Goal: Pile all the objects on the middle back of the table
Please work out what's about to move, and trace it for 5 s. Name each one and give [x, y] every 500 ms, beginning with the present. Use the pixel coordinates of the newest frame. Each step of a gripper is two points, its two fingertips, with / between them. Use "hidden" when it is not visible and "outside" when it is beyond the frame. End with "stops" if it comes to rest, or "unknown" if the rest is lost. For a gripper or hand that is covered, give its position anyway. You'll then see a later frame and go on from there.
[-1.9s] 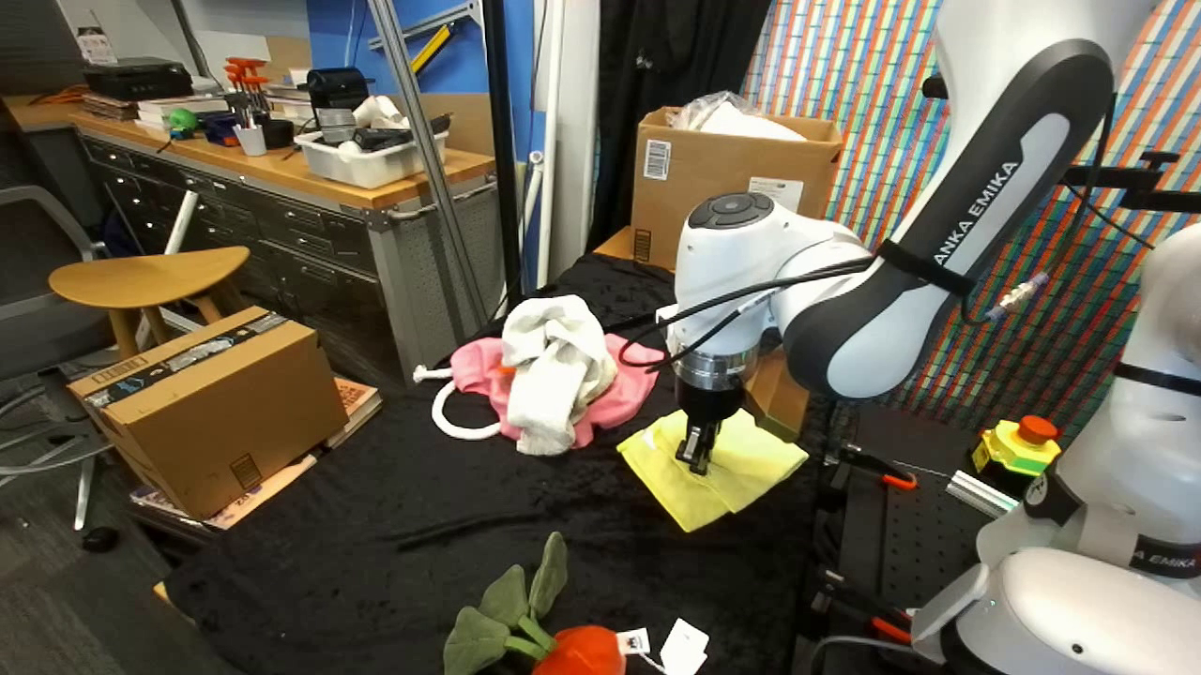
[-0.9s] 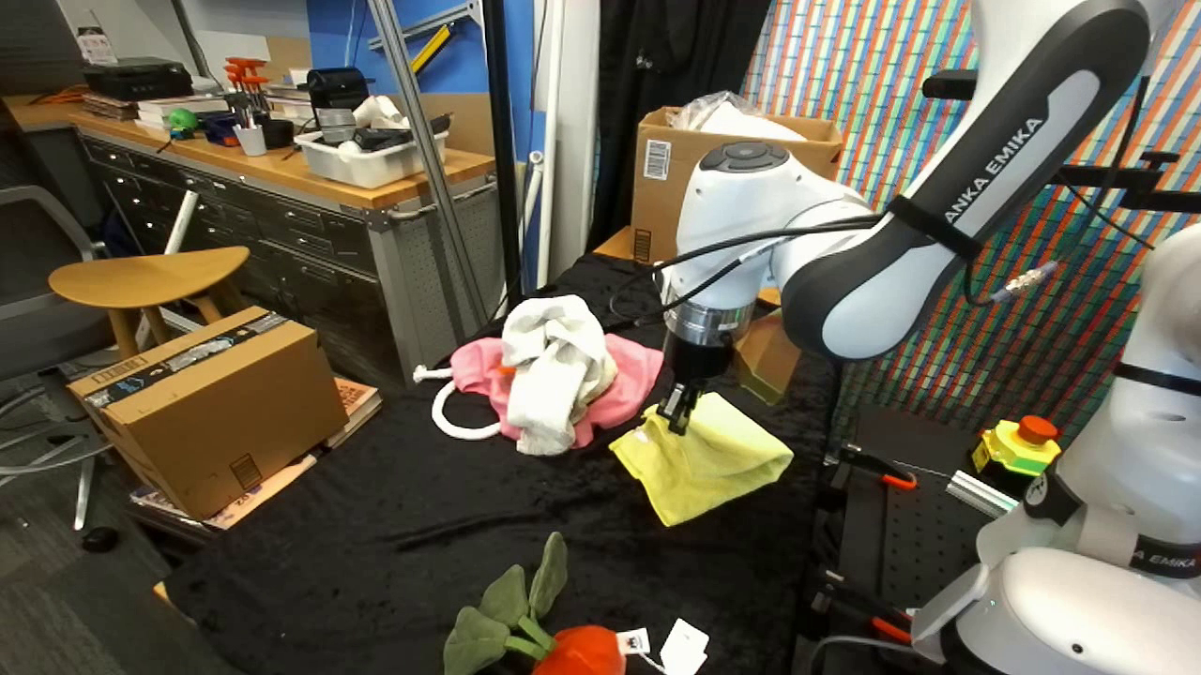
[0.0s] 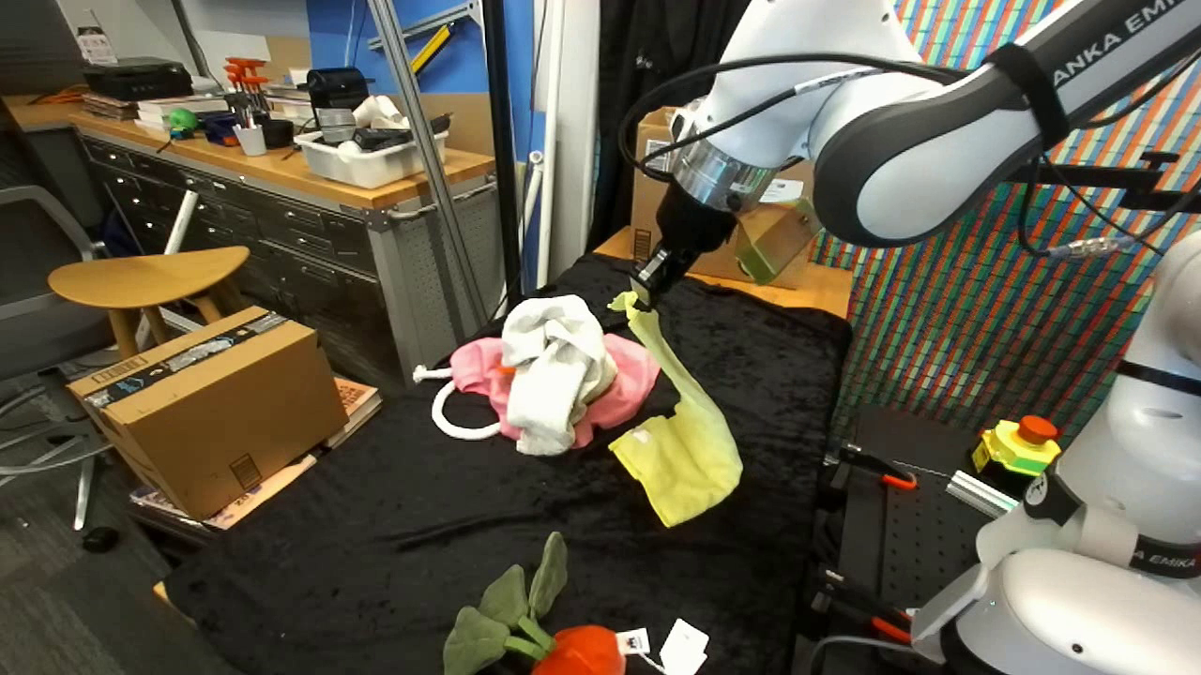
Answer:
yellow cloth: [679, 429] [639, 382] [609, 338] [579, 293] [553, 259] [551, 289] [548, 319] [547, 340] stops
gripper: [641, 309]/[640, 311] [600, 243]/[598, 244] [570, 149]/[568, 150] [549, 111]/[547, 112] [532, 152]/[530, 153] [537, 231]/[536, 232] [559, 306]/[557, 307] [560, 339]/[558, 340] [566, 334]/[555, 348] [588, 288]/[561, 326] [594, 281]/[571, 329]

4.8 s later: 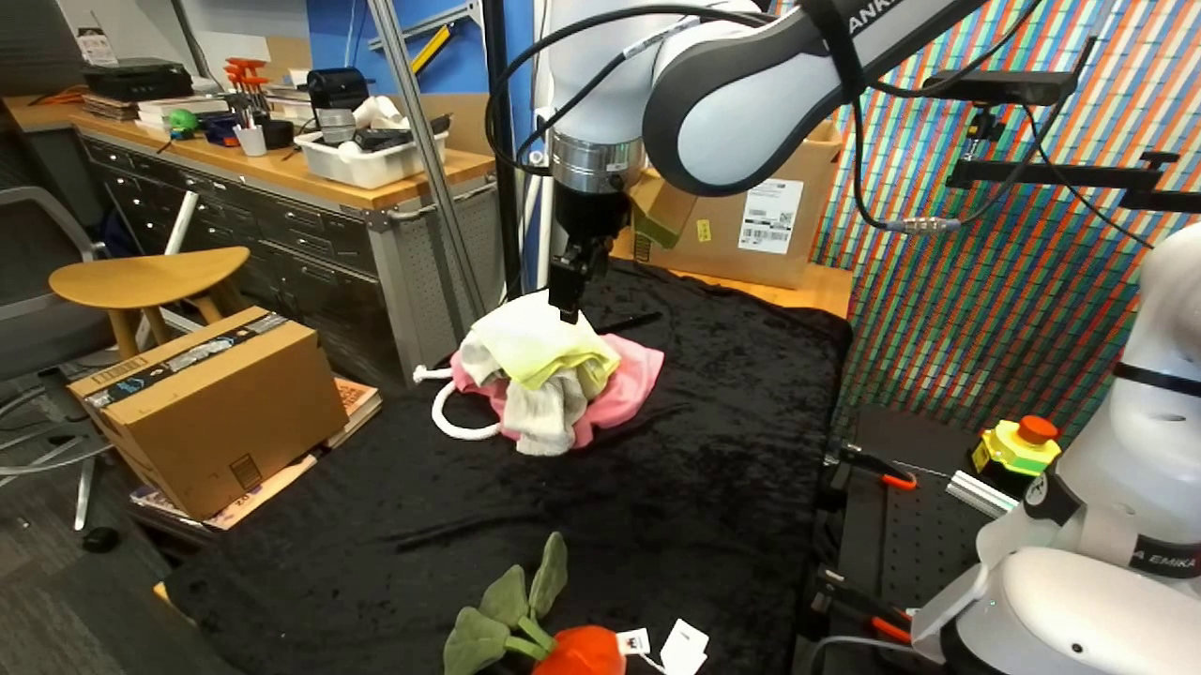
red plush radish with green leaves: [544, 632] [544, 632] [544, 632] [544, 632] [544, 632] [544, 634] [544, 637] [541, 648] [538, 654] stops
gripper: [595, 274]/[569, 318] [589, 314]/[573, 371] [594, 398]/[591, 471] [602, 465]/[608, 548] [600, 513]/[611, 601] [581, 529]/[586, 623] [589, 559]/[590, 659] [587, 598]/outside [587, 612]/outside [592, 633]/outside [590, 651]/outside

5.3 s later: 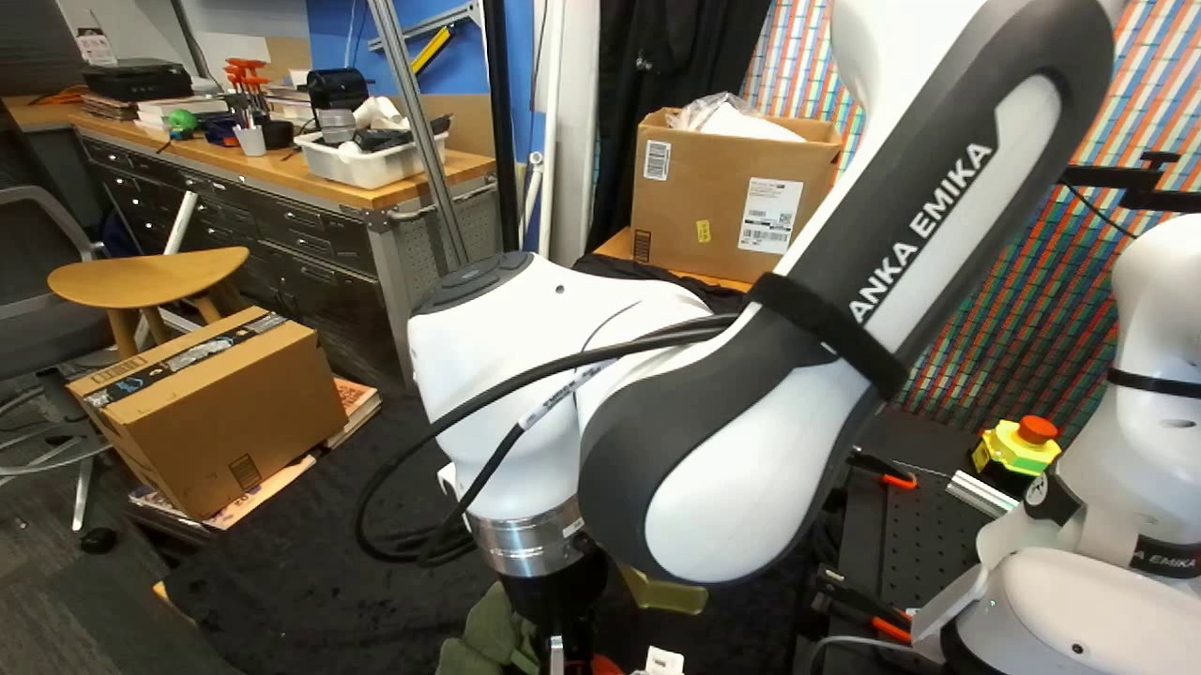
red plush radish with green leaves: [533, 653] [530, 640] [518, 596] [501, 527] [471, 406] [480, 375] [479, 371] [477, 367] [479, 363] [484, 370] [492, 372]
gripper: [588, 663]/outside [582, 650]/[581, 660] [575, 618]/[574, 627] [538, 519]/[536, 526] [503, 406]/[500, 411] [511, 380]/[507, 385] [507, 399]/[502, 404] [503, 386]/[498, 390] [510, 365]/[506, 369] [512, 384]/[508, 387] [523, 389]/[519, 392]

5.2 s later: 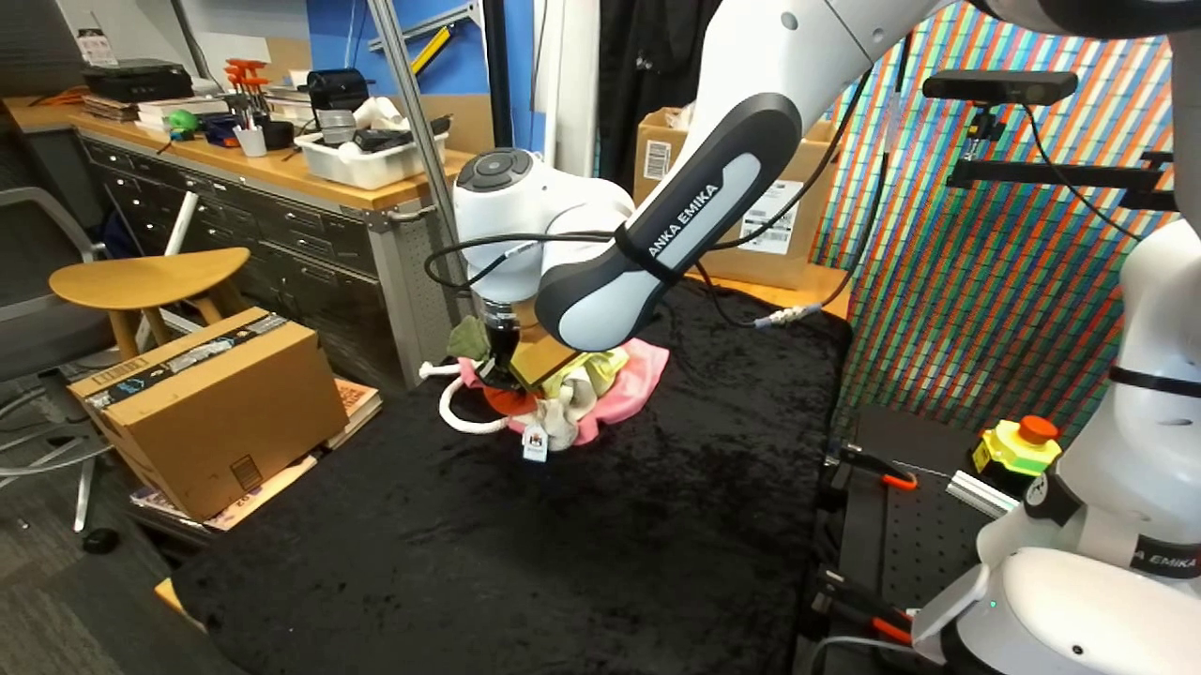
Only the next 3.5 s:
red plush radish with green leaves: [495, 371] [497, 373] [465, 400] stops
gripper: [526, 386]/[522, 389] [533, 384]/[519, 394] [544, 379]/[507, 411] [561, 371]/[520, 408] [576, 359]/[540, 398] [603, 323]/[577, 367] [676, 293]/[668, 337] [745, 274]/[750, 318]

